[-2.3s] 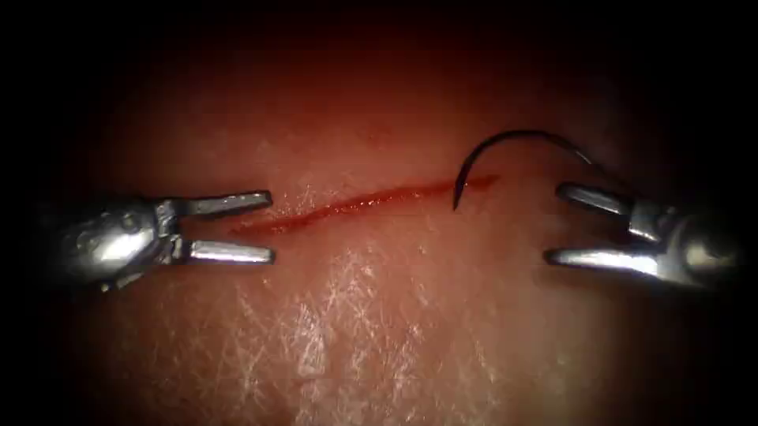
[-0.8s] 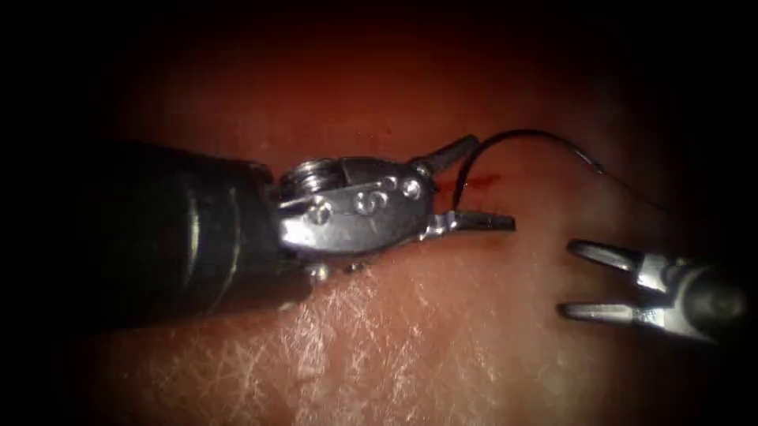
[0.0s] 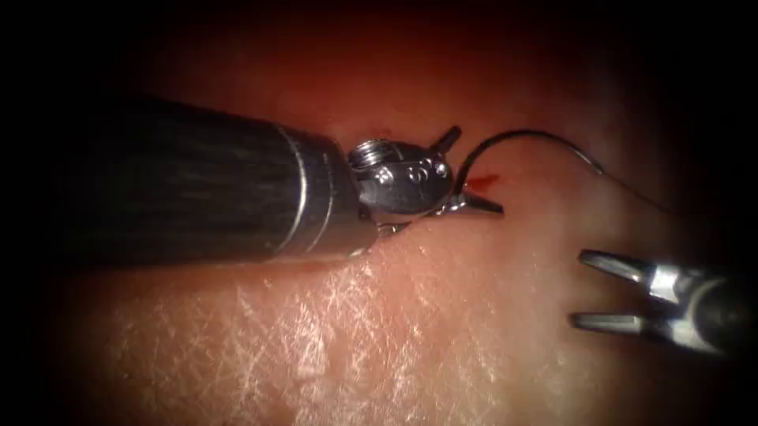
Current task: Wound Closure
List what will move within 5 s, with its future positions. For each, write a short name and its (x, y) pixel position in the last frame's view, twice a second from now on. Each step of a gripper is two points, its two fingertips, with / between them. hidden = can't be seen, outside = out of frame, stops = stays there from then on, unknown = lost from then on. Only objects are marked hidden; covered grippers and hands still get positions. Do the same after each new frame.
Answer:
curved suture needle with thread: (519, 149) (521, 133) (521, 157) (515, 135) (494, 115) (474, 95) (473, 98) (472, 101) (469, 109) (454, 136) (440, 164)
left gripper: (458, 129)/(503, 211) (461, 144)/(486, 189) (455, 140)/(461, 155) (443, 118)/(451, 135) (421, 115)/(433, 131) (399, 111)/(415, 127) (408, 113)/(423, 130) (416, 115)/(431, 134) (420, 120)/(437, 145) (408, 132)/(431, 186) (395, 145)/(424, 226)
right gripper: (580, 257)/(570, 319) (574, 258)/(565, 322) (568, 260)/(558, 324) (566, 257)/(553, 324) (564, 179)/(552, 237) (561, 101)/(551, 149) (544, 92)/(533, 127) (526, 84)/(515, 104) (506, 79)/(495, 89) (476, 89)/(468, 104) (446, 99)/(441, 118)

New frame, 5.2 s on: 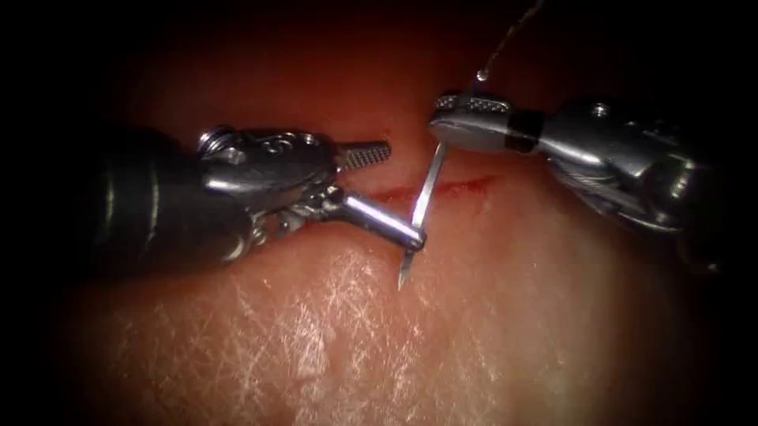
curved suture needle with thread: (435, 175) (403, 187) (397, 178) (402, 178) (405, 193) (409, 207) (398, 197) (362, 135) (357, 132) (356, 132) (341, 130)
left gripper: (390, 150)/(422, 243) (398, 173)/(411, 211) (409, 184)/(410, 195) (397, 170)/(402, 197) (370, 146)/(384, 203) (344, 122)/(366, 209) (267, 88)/(293, 206) (237, 162)/(254, 260) (249, 181)/(263, 267) (254, 190)/(268, 271) (283, 240)/(291, 292)
right gripper: (435, 103)/(430, 124) (409, 115)/(405, 138) (410, 87)/(395, 145) (410, 76)/(392, 147) (399, 93)/(387, 147) (388, 111)/(383, 147) (364, 105)/(362, 133) (328, 46)/(326, 72) (324, 45)/(321, 70) (320, 45)/(318, 71) (300, 45)/(297, 74)

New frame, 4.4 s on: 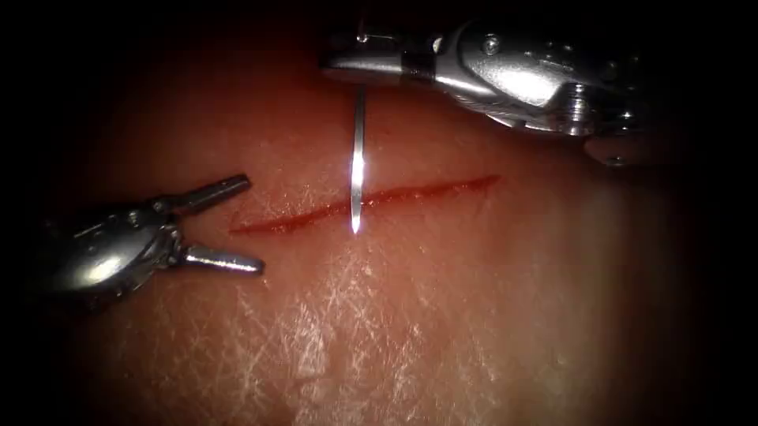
curved suture needle with thread: (359, 133) (344, 130) (329, 128) (310, 114) (275, 103) (275, 114) (277, 122) (270, 126) (265, 128) (267, 154) (264, 129)
left gripper: (249, 180)/(263, 267) (277, 230)/(287, 288) (306, 279)/(310, 308) (309, 282)/(313, 308) (310, 283)/(313, 306) (308, 283)/(311, 305) (305, 283)/(307, 304) (303, 284)/(306, 303) (303, 284)/(306, 303) stops
right gripper: (324, 45)/(322, 70) (304, 45)/(301, 73) (283, 45)/(280, 77) (271, 52)/(263, 83) (237, 41)/(230, 71) (229, 60)/(228, 90) (229, 71)/(230, 100) (219, 80)/(222, 109) (212, 83)/(216, 111) (207, 128)/(214, 154) (207, 91)/(213, 121)

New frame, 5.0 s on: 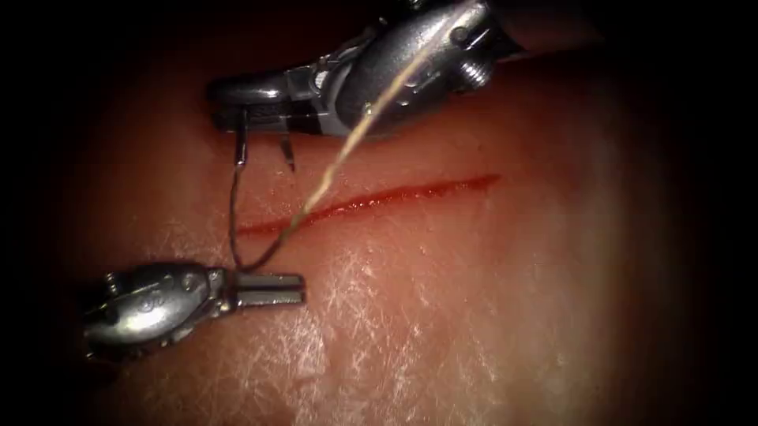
curved suture needle with thread: (264, 129) (259, 138) (256, 151) (260, 162) (262, 172) (265, 178) (269, 185) (275, 208) (283, 231) (287, 241) (289, 249)
right gripper: (207, 91)/(213, 121) (202, 99)/(207, 127) (199, 112)/(205, 142) (205, 127)/(211, 156) (209, 142)/(216, 169) (212, 149)/(218, 176) (217, 155)/(221, 182) (226, 178)/(231, 205) (238, 199)/(244, 228) (246, 205)/(252, 239) (252, 210)/(257, 248)

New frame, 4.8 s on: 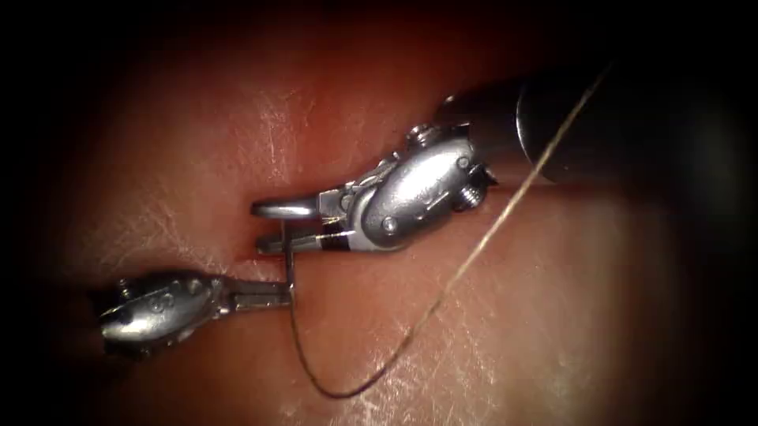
curved suture needle with thread: (289, 247) (288, 251) (288, 254) (290, 236) (286, 199) (273, 200) (266, 227) (255, 260) (240, 286) (231, 265) (234, 241)
right gripper: (251, 208)/(257, 246) (253, 213)/(258, 251) (255, 218)/(259, 256) (258, 199)/(262, 236) (253, 160)/(257, 196) (235, 161)/(239, 197) (223, 192)/(227, 230) (234, 221)/(240, 256) (247, 241)/(255, 270) (243, 221)/(252, 247) (228, 190)/(236, 232)

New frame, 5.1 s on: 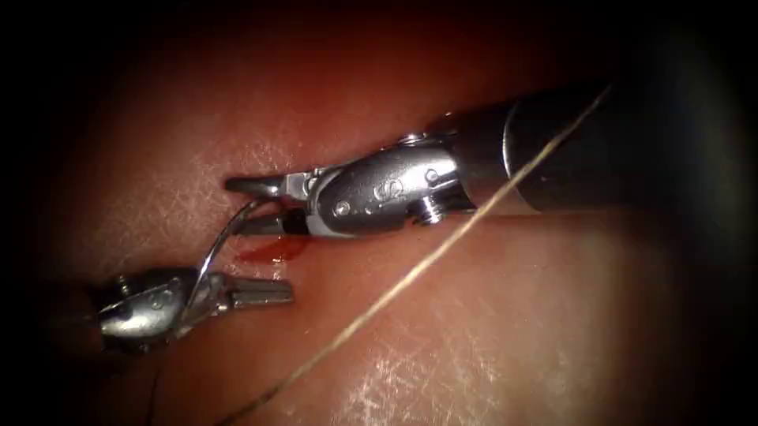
curved suture needle with thread: (235, 237) (243, 235) (242, 240) (244, 234) (251, 210) (265, 171) (270, 159) (267, 158) (264, 164) (264, 173) (267, 180)
right gripper: (225, 183)/(232, 230) (216, 180)/(220, 258) (223, 186)/(233, 259) (222, 184)/(228, 228) (221, 168)/(224, 194) (225, 133)/(228, 159) (234, 112)/(234, 137) (234, 109)/(232, 130) (228, 119)/(225, 140) (226, 129)/(223, 152) (226, 135)/(224, 160)

